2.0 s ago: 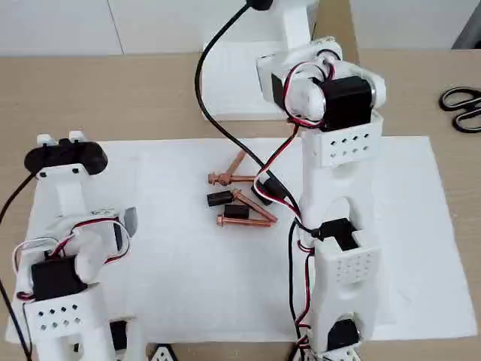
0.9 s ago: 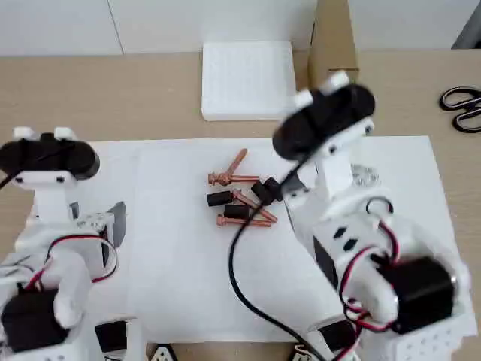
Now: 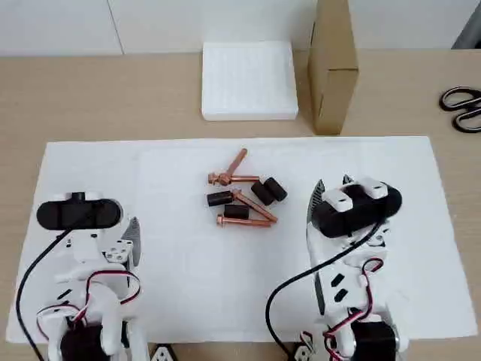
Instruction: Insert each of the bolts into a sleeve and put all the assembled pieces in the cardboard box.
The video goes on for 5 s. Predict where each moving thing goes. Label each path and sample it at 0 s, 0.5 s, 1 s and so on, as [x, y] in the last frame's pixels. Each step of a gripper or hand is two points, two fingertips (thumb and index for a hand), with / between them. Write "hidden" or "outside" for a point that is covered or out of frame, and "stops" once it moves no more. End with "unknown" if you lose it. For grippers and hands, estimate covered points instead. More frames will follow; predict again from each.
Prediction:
cardboard box: [333, 64] [333, 64] [333, 64] [333, 64] [318, 58] [300, 50] [263, 55] [252, 69] stops
assembled bolt and sleeve: hidden hidden hidden hidden hidden [316, 69] [295, 65] [287, 72] stops
left gripper: [96, 217]/[135, 217] [103, 225]/[140, 224] [110, 232]/[145, 232] stops
right gripper: [321, 180]/[346, 175] [312, 198]/[339, 192] [304, 215]/[332, 209] [302, 219]/[331, 213] stops
human hand: outside outside outside outside outside [311, 96]/[311, 65] [278, 96]/[263, 74] [359, 110]/[348, 82] outside outside outside

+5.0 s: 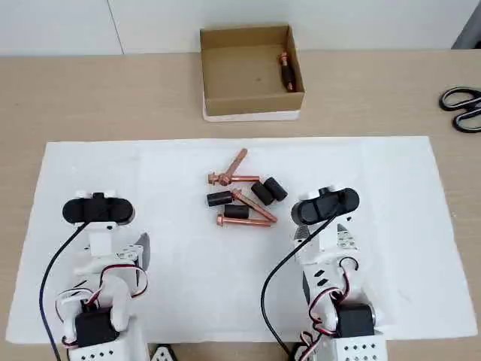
left gripper: [111, 233]/[146, 233] [111, 233]/[146, 233] [117, 232]/[152, 232] [78, 224]/[113, 220] [30, 198]/[69, 191] [25, 195]/[63, 182] [56, 204]/[92, 194] [85, 208]/[119, 202] [85, 206]/[119, 200] [85, 206]/[119, 200] [88, 209]/[122, 204]
right gripper: [302, 219]/[331, 213] [302, 219]/[331, 213] [302, 219]/[331, 213] [360, 183]/[391, 181] [404, 140]/[441, 137] [361, 163]/[397, 156] [317, 183]/[347, 174] [299, 177]/[324, 168] [273, 187]/[295, 179] [265, 191]/[287, 183] [265, 192]/[285, 186]

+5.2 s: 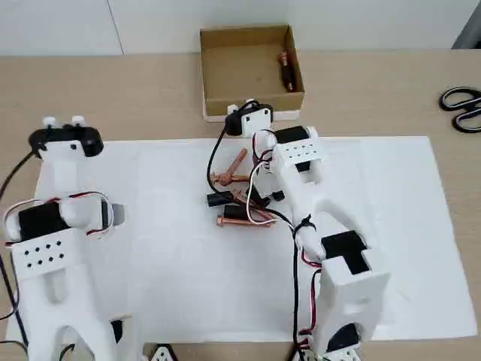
black sleeve: [274, 190] [275, 190] [276, 190] [282, 187] [290, 169] [305, 155] [319, 158] stops
left gripper: [89, 210]/[123, 206] [89, 210]/[123, 206] [89, 210]/[123, 206] [89, 210]/[123, 206] [97, 202]/[131, 200] [137, 194]/[168, 198] [193, 195]/[222, 203] [213, 200]/[242, 198] [222, 204]/[250, 196] [225, 207]/[250, 198] [228, 208]/[250, 199]
right gripper: [266, 193]/[284, 187] [268, 193]/[284, 187] [269, 193]/[284, 187] [274, 189]/[289, 184] [283, 171]/[298, 166] [297, 157]/[314, 152] [311, 159]/[328, 155] stops

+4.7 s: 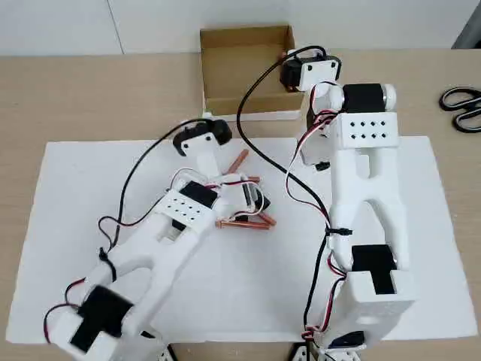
copper bolt: [253, 208] [251, 211] [250, 213] [254, 220] [251, 220] [246, 218] [240, 216] stops
copper bolt: [242, 224] [239, 232] [235, 239] [234, 249] [234, 254] stops
black sleeve: [236, 214] [236, 219] [236, 223] [236, 225] [234, 224] [231, 222] [225, 219] [220, 218] stops
left gripper: [225, 208]/[250, 199] [229, 208]/[251, 199] [232, 208]/[253, 199] [242, 206]/[260, 205] [243, 205]/[260, 208] [241, 205]/[255, 208] [237, 204]/[251, 209] [236, 201]/[252, 208] [233, 195]/[253, 205] [233, 194]/[253, 205] [235, 202]/[252, 210]

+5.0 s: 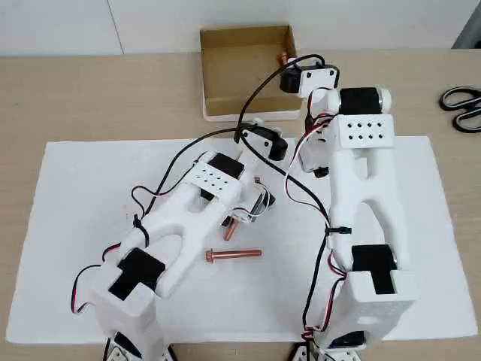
copper bolt: [237, 216] [237, 216] [235, 214] [235, 199] [211, 167] [198, 145] [182, 133] [169, 146] [163, 159] [180, 150] [215, 144]
black sleeve: [319, 165] [319, 165] [319, 165] [319, 165] [329, 149] [368, 130] [377, 180] [367, 222] [356, 232] [359, 216] [335, 195]
left gripper: [235, 202]/[252, 210] [237, 203]/[248, 209] [236, 202]/[246, 208] [236, 188]/[246, 193] [210, 154]/[220, 158] [195, 131]/[206, 133] [177, 118]/[189, 121] [164, 131]/[177, 135] [158, 145]/[170, 148] [173, 134]/[187, 137] [208, 126]/[223, 131]
right gripper: [310, 167]/[327, 162] [310, 167]/[327, 162] [310, 167]/[327, 162] [310, 167]/[327, 162] [320, 150]/[338, 147] [343, 135]/[366, 131] [360, 175]/[391, 171] [350, 216]/[379, 212] [341, 225]/[368, 221] [344, 207]/[370, 203] [321, 187]/[346, 181]

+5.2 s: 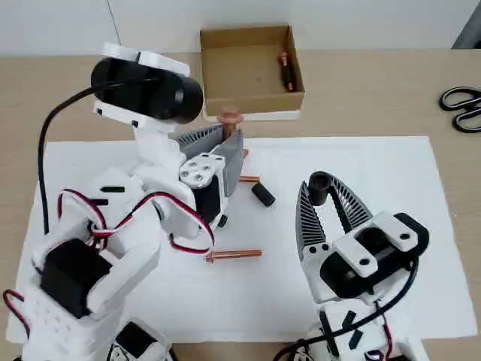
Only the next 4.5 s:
copper bolt: [230, 144] [238, 135] [247, 131] [257, 149] [265, 158] [271, 164] [273, 168] [274, 170] [273, 177] [272, 188]
black sleeve: [319, 189] [297, 194] [279, 199] [279, 199] [280, 205] [281, 207] [280, 208] [279, 209] stops
left gripper: [223, 126]/[238, 131] [231, 116]/[246, 120] [238, 111]/[254, 114] [245, 130]/[261, 132] [253, 140]/[270, 142] [259, 147]/[275, 149] [262, 152]/[277, 154] [263, 153]/[278, 156] [263, 160]/[278, 163] [263, 172]/[277, 176]
right gripper: [304, 182]/[329, 174] [283, 190]/[307, 182] [266, 196]/[288, 187] [266, 196]/[288, 188] [267, 202]/[289, 195] [267, 204]/[290, 197] [267, 205]/[289, 197] [266, 206]/[288, 198] stops

